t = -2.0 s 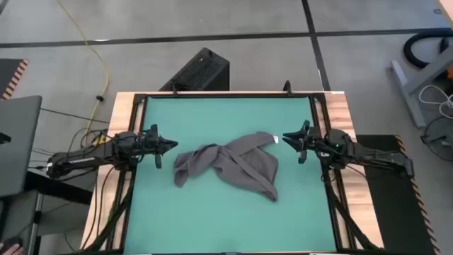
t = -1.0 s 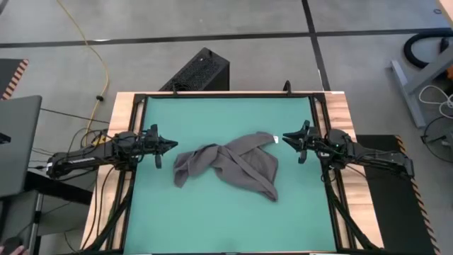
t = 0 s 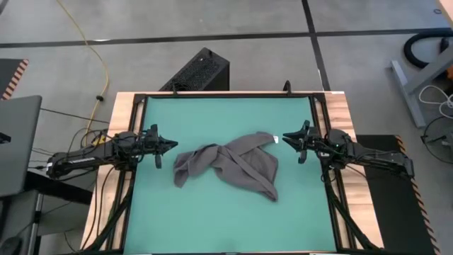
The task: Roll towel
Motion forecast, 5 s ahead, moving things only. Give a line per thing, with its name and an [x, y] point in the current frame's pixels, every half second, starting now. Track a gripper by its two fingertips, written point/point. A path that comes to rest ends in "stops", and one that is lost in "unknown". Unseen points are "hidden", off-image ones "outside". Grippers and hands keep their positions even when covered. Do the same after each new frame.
robot's left gripper: [178, 144]/[178, 144] [178, 144]/[178, 144] [178, 144]/[178, 144] [177, 139]/[177, 139] [179, 144]/[179, 144] [192, 155]/[192, 155] [201, 164]/[200, 167] [207, 152]/[206, 161] stops
robot's right gripper: [281, 139]/[282, 135] [281, 139]/[282, 135] [281, 139]/[282, 135] [281, 139]/[282, 135] [286, 130]/[287, 126] [288, 131]/[287, 127] [261, 142]/[262, 137] [245, 145]/[247, 137] [251, 149]/[252, 138] [258, 143]/[257, 133] [265, 145]/[264, 136]

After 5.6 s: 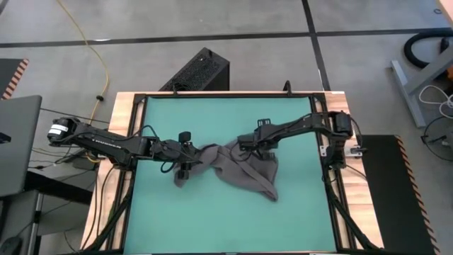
gray towel: [235, 164] [239, 167] [239, 169] [238, 164] [233, 159] [228, 154] [219, 138] [206, 99] [222, 138] [231, 181] [229, 177]
robot's left gripper: [202, 152]/[202, 161] [202, 153]/[202, 162] [205, 155]/[205, 164] [209, 153]/[208, 163] [209, 152]/[210, 161] [208, 153]/[208, 155] [182, 103]/[182, 103] [164, 80]/[164, 80] [172, 156]/[172, 156] [163, 171]/[163, 171] [169, 142]/[169, 142]
robot's right gripper: [267, 137]/[267, 137] [258, 140]/[258, 140] [257, 136]/[257, 136] [258, 125]/[258, 125] [258, 125]/[258, 125] [261, 126]/[261, 126] [271, 80]/[271, 79] [280, 54]/[280, 54] [279, 152]/[279, 151] [290, 181]/[290, 180] [280, 142]/[280, 142]

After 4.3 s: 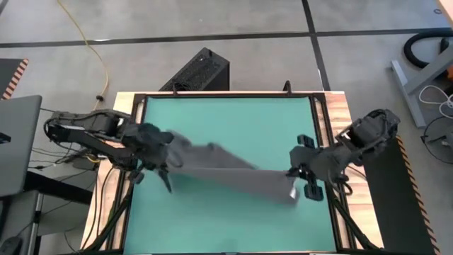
gray towel: [226, 173] [238, 193] [217, 154] [211, 194] [214, 185] [215, 166] [216, 149] [217, 140] [218, 142] [218, 142] [230, 140]
robot's left gripper: [164, 173]/[164, 173] [168, 158]/[168, 158] [158, 142]/[158, 142] [142, 193]/[142, 193] [169, 142]/[169, 142] [177, 105]/[177, 105] [185, 130]/[185, 130] [188, 157]/[188, 157] [187, 163]/[186, 165] [185, 156]/[183, 162] [181, 149]/[179, 153]
robot's right gripper: [288, 175]/[288, 174] [286, 167]/[286, 166] [278, 138]/[278, 137] [294, 185]/[293, 184] [282, 137]/[282, 136] [280, 98]/[281, 98] [279, 122]/[279, 122] [281, 131]/[281, 130] [281, 138]/[282, 136] [269, 141]/[271, 134] [265, 136]/[268, 132]

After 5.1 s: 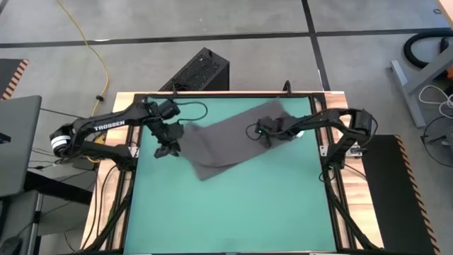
gray towel: [234, 139] [244, 137] [243, 137] [240, 137] [241, 148] [241, 153] stops
robot's left gripper: [181, 152]/[180, 156] [196, 166]/[194, 170] [220, 170]/[218, 176] [213, 166]/[211, 173] [185, 144]/[185, 146] [201, 162]/[201, 162] [205, 167]/[205, 167] [199, 137]/[199, 137] [200, 136]/[200, 136] [210, 161]/[210, 161] [221, 171]/[221, 171]
robot's right gripper: [274, 132]/[277, 128] [269, 126]/[272, 123] [263, 154]/[264, 149] [265, 155]/[267, 149] [247, 185]/[248, 181] [262, 175]/[263, 170] [279, 180]/[281, 175] [259, 198]/[260, 193] [249, 195]/[250, 190] [268, 190]/[268, 185] [272, 190]/[273, 184]

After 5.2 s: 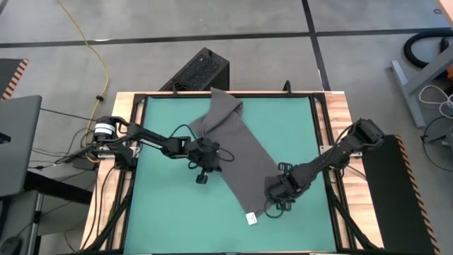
robot's right gripper: [278, 193]/[279, 187] [285, 195]/[284, 190] [286, 196]/[284, 188] [285, 194]/[282, 185] [286, 194]/[284, 186] [286, 193]/[284, 187] [287, 190]/[286, 188] [292, 182]/[292, 182] [295, 184]/[295, 182] [292, 189]/[290, 180] [291, 186]/[289, 178]

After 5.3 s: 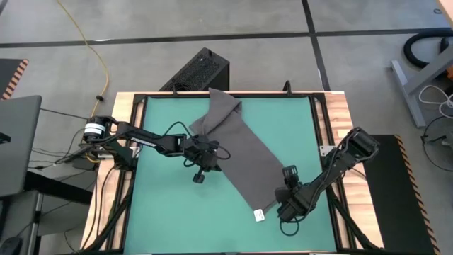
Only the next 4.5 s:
robot's left gripper: [221, 171]/[221, 171] [221, 171]/[221, 171] [221, 171]/[221, 171] [221, 171]/[221, 171] [226, 168]/[226, 168] [224, 153]/[224, 153] [221, 145]/[221, 145] stops
robot's right gripper: [291, 185]/[289, 179] [294, 179]/[293, 179] [294, 173]/[294, 173] [300, 176]/[300, 174] [298, 186]/[298, 179] [270, 192]/[271, 188] [269, 198]/[269, 195] [256, 194]/[257, 189] [253, 198]/[255, 188] [256, 194]/[256, 193]

